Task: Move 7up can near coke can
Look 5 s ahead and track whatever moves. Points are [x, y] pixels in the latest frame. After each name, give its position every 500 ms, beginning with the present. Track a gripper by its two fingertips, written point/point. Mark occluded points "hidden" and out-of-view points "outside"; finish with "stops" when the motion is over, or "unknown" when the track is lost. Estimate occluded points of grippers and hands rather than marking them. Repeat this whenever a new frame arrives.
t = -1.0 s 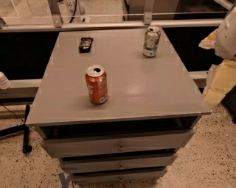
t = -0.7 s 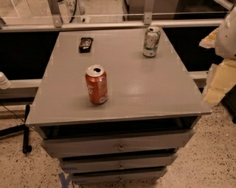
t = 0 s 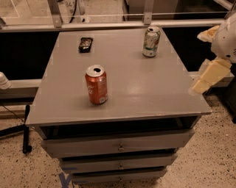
white and green 7up can: [152, 41] [152, 41] [152, 41] [152, 41] [152, 41] [151, 41] [151, 41] [143, 51] [136, 62] [130, 74] [124, 80]
robot gripper with yellow fingers: [192, 92]/[198, 36] [175, 79]/[190, 31] [164, 66]/[184, 27] [157, 59]/[179, 26] [149, 54]/[172, 26] [144, 48]/[164, 28] [140, 41]/[153, 29] [133, 51]/[144, 38] [126, 61]/[135, 46] [121, 75]/[128, 57] [115, 83]/[121, 62]

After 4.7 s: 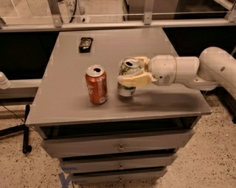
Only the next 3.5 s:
white and green 7up can: [128, 77] [122, 81] [120, 83] [121, 84] [122, 86] stops
robot gripper with yellow fingers: [119, 79]/[125, 60] [113, 85]/[118, 63] [110, 88]/[114, 65] [111, 94]/[114, 64] [116, 102]/[118, 60] [122, 104]/[125, 58] [136, 101]/[139, 58] [146, 98]/[149, 57]

